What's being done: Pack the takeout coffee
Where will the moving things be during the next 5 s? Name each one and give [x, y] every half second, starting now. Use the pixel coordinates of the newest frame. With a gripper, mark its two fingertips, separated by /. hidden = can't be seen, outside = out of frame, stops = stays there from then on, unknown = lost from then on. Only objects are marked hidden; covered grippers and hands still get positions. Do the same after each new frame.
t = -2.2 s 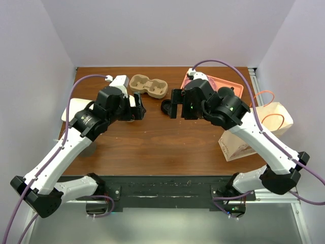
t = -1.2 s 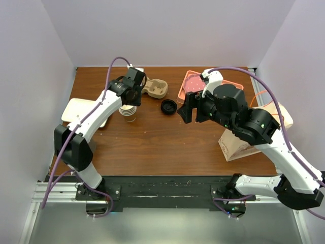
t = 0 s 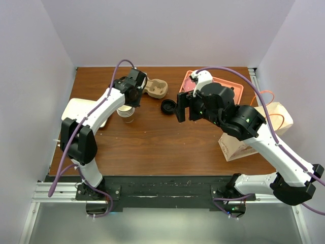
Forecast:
stack of paper cups: [126, 113] [127, 114] [126, 115] [127, 115] [127, 118] [127, 119] [127, 120] [127, 120] [125, 119] [125, 117] [126, 116]
robot's left gripper: [133, 105]/[133, 105] [131, 105]/[131, 105] [129, 103]/[129, 103] [132, 106]/[132, 106] [132, 108]/[132, 108] [133, 111]/[133, 111] [133, 111]/[133, 111] [132, 111]/[132, 111] [130, 109]/[130, 109] [129, 101]/[129, 101] [140, 82]/[140, 82]
robot's right gripper: [174, 110]/[192, 104] [174, 110]/[191, 105] [174, 110]/[191, 105] [172, 113]/[189, 109] [154, 112]/[166, 115] [142, 109]/[150, 114] [137, 108]/[143, 114] [133, 110]/[139, 115] [134, 112]/[139, 116] [131, 107]/[137, 111] [154, 99]/[162, 102]

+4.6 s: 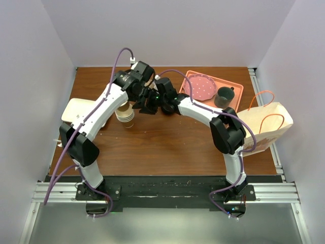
brown paper cup: [123, 104] hidden hidden [167, 151] stops
black cup lid: [169, 107] [169, 107] [169, 107] [169, 107] [169, 107] [169, 107] [169, 107] [169, 107] [170, 107] [170, 108] [171, 113]
robot's left gripper: [127, 98]/[127, 98] [154, 91]/[154, 91] [168, 131]/[168, 131] [173, 146]/[176, 148] [154, 133]/[173, 134] [134, 133]/[150, 132] [128, 134]/[145, 134] [125, 135]/[142, 134] [124, 134]/[141, 134] [124, 129]/[141, 131] [137, 126]/[147, 141]
robot's right gripper: [133, 108]/[140, 111] [175, 91]/[184, 95] [208, 91]/[219, 95] [213, 93]/[226, 96] [200, 91]/[210, 93] [165, 100]/[172, 99] [164, 105]/[170, 103] [163, 107]/[168, 106] [163, 109]/[165, 108] [163, 106]/[164, 106] [165, 115]/[166, 114]

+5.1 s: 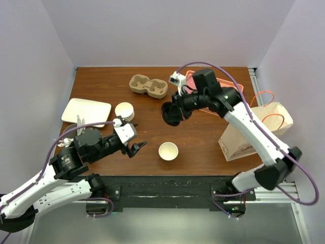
black cup lid: [171, 114] [178, 138] [177, 144] [176, 144] [176, 147] [176, 140] [174, 131] [163, 124] [169, 125] [173, 125] [175, 130]
robot's left gripper: [139, 125]/[148, 140] [160, 126]/[161, 144] [169, 125]/[168, 143] [172, 134]/[168, 150] [172, 139]/[170, 147] [169, 139]/[168, 144] [169, 129]/[171, 132] [157, 127]/[159, 127] [161, 126]/[162, 126] [166, 128]/[167, 128] [161, 135]/[168, 134]
robot's right gripper: [167, 120]/[167, 119] [177, 142]/[177, 141] [176, 147]/[176, 147] [174, 146]/[174, 146] [174, 147]/[174, 146] [167, 129]/[172, 125] [191, 108]/[202, 106] [181, 123]/[190, 123] [176, 125]/[183, 126] [178, 128]/[181, 129] [181, 130]/[185, 131]

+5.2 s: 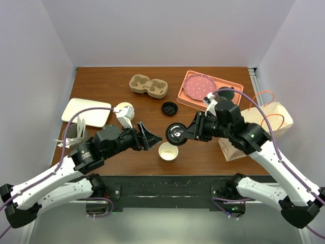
black cup lid: [177, 134] [174, 144] [171, 148] [169, 149] [168, 150] [168, 150] [168, 151] [169, 151] [168, 151] stops
robot's left gripper: [152, 137]/[161, 138] [144, 140]/[154, 141] [149, 145]/[157, 145] [150, 147]/[157, 148] [151, 148]/[158, 148] [151, 149]/[158, 149] [152, 150]/[158, 150] [154, 151]/[159, 150] [152, 151]/[158, 150] [151, 141]/[158, 142] [150, 145]/[157, 145]
robot's right gripper: [182, 135]/[186, 136] [178, 145]/[182, 145] [175, 149]/[179, 149] [173, 149]/[177, 149] [173, 149]/[176, 150] [172, 150]/[178, 150] [171, 149]/[179, 149] [173, 152]/[179, 152] [172, 151]/[176, 151] stops

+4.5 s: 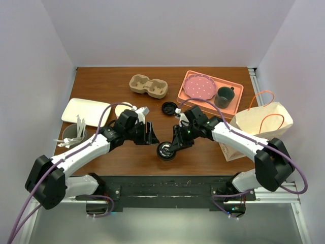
black cup lid: [166, 151] [166, 151] [166, 151] [166, 151] [166, 150] [165, 148] [165, 145] stops
robot's left gripper: [151, 142]/[158, 142] [151, 145]/[157, 145] [151, 145]/[158, 146] [152, 146]/[158, 146] [149, 144]/[157, 144] [146, 150]/[153, 150] [153, 153]/[158, 152] [153, 154]/[159, 153] [144, 160]/[150, 159] [150, 140]/[158, 140] [152, 142]/[160, 143]
robot's right gripper: [171, 151]/[175, 150] [171, 151]/[175, 150] [171, 151]/[175, 150] [171, 151]/[175, 151] [171, 150]/[175, 150] [170, 148]/[174, 149] [170, 146]/[174, 147] [170, 146]/[174, 147] [170, 146]/[174, 147] [168, 142]/[177, 143] [171, 146]/[176, 146]

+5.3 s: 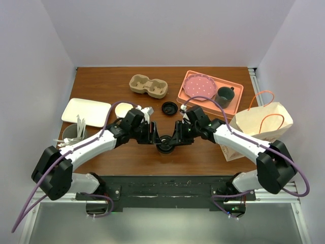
brown paper cup: [166, 145] [166, 145] [166, 145] [166, 145] [166, 145] [169, 143] [171, 140] [177, 134] [179, 131] [178, 137] [178, 137]
black cup lid: [166, 144] [166, 144] [166, 144] [166, 144] [166, 143] [169, 141] [171, 138] [177, 132] [180, 126] [178, 134] [178, 134]
robot's left gripper: [152, 142]/[160, 142] [152, 124]/[164, 126] [129, 116]/[144, 119] [124, 117]/[141, 119] [117, 118]/[135, 120] [114, 120]/[132, 122] [112, 120]/[130, 123] [111, 120]/[130, 123] [112, 120]/[130, 122] stops
robot's right gripper: [170, 145]/[175, 145] [165, 131]/[178, 132] [159, 141]/[176, 137] [158, 146]/[175, 139] [161, 145]/[174, 139] [160, 145]/[172, 141] [167, 136]/[178, 133] [175, 126]/[187, 124] [181, 118]/[191, 116] [176, 122]/[191, 120] [170, 135]/[187, 130]

